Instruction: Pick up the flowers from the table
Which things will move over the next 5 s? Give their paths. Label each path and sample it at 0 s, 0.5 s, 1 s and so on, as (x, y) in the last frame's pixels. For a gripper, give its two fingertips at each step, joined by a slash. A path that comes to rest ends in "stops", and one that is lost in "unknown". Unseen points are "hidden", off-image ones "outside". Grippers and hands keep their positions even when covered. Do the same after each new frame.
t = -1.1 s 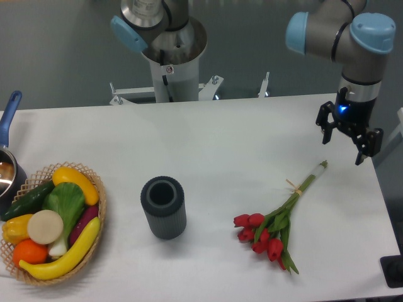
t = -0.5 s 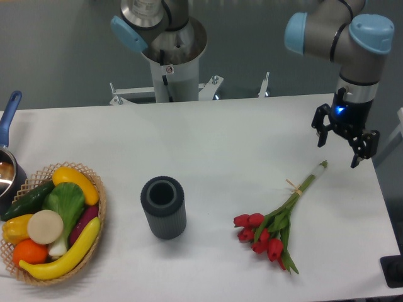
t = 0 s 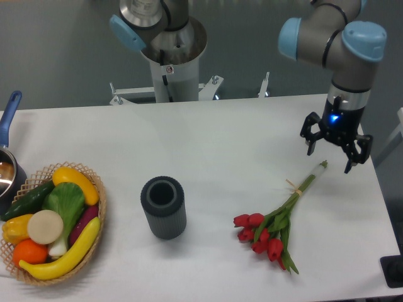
bouquet of red tulips: (277, 221) (277, 221) (277, 221) (277, 221) (277, 221) (277, 221) (276, 221) (279, 222) (278, 221) (263, 204) (243, 177)
gripper: (346, 169)/(311, 154) (323, 188)/(290, 171) (318, 201)/(285, 183) (301, 218)/(272, 198) (295, 223)/(267, 202) (292, 224)/(265, 203) (288, 225)/(268, 210) (287, 221)/(277, 214) (295, 217)/(286, 211) (273, 203)/(261, 197) (246, 179)/(233, 172)

